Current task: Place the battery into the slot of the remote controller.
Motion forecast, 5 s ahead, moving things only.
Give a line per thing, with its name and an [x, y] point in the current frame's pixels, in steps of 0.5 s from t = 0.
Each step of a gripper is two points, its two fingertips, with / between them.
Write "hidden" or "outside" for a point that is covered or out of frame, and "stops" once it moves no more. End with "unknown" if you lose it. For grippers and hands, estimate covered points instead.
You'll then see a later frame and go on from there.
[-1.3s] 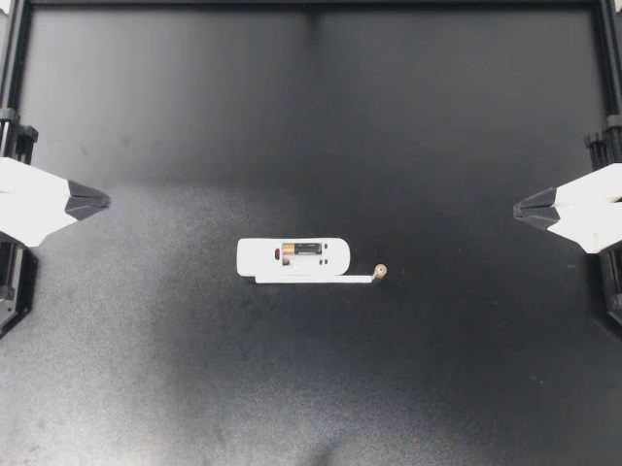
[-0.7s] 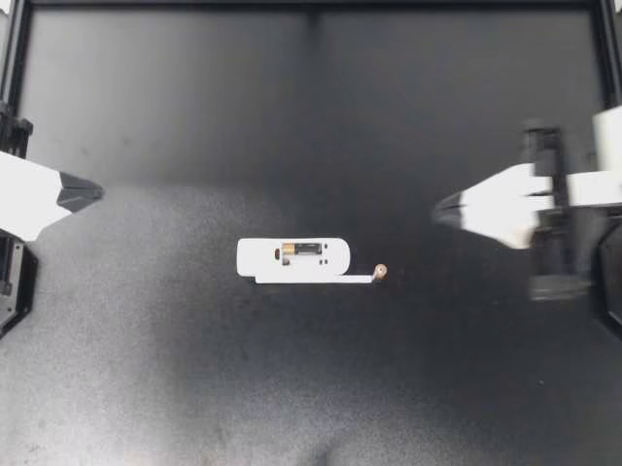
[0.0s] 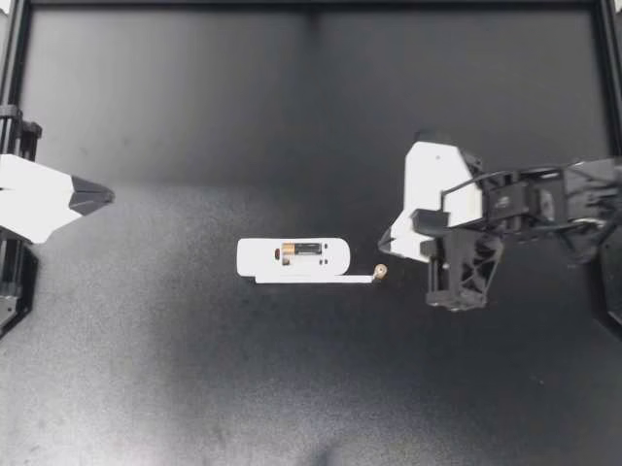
black and copper battery: [378, 274] [378, 274] [378, 274] [378, 274] [377, 274] [357, 267] [329, 257] [320, 254] [317, 255] [314, 257] [308, 259]
robot's left gripper: [93, 197]/[93, 197] [95, 199]/[95, 199] [96, 199]/[96, 199] [97, 199]/[97, 199] [97, 199]/[97, 199] [145, 204]/[145, 204] [216, 226]/[216, 226] [245, 238]/[245, 239] [249, 241]/[249, 241] stops
robot's right gripper: [392, 246]/[393, 232] [387, 273]/[390, 227] [386, 280]/[389, 236] [387, 283]/[389, 243] [386, 274]/[387, 257] [381, 270]/[381, 258] [342, 245]/[343, 233] [334, 249]/[335, 237] [334, 252]/[335, 240] [329, 256]/[330, 244] [329, 257]/[329, 246]

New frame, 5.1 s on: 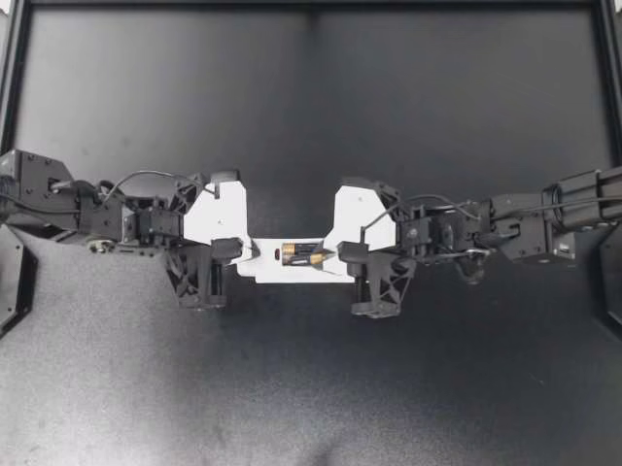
robot's left gripper: [248, 243]/[248, 243] [249, 243]/[249, 243] [248, 243]/[248, 243] [249, 244]/[249, 244] [248, 243]/[248, 243] [247, 243]/[247, 244] [275, 241]/[275, 241] [306, 249]/[306, 249] [306, 249]/[306, 249] [287, 229]/[287, 229] [265, 220]/[265, 220]
robot's right gripper: [326, 257]/[327, 245] [317, 267]/[321, 228] [337, 238]/[350, 232] [344, 242]/[346, 242] [336, 247]/[338, 246] [330, 251]/[332, 251] [351, 245]/[352, 244] [364, 241]/[365, 240] [360, 240]/[362, 239] [352, 231]/[353, 229] [350, 227]/[350, 224]

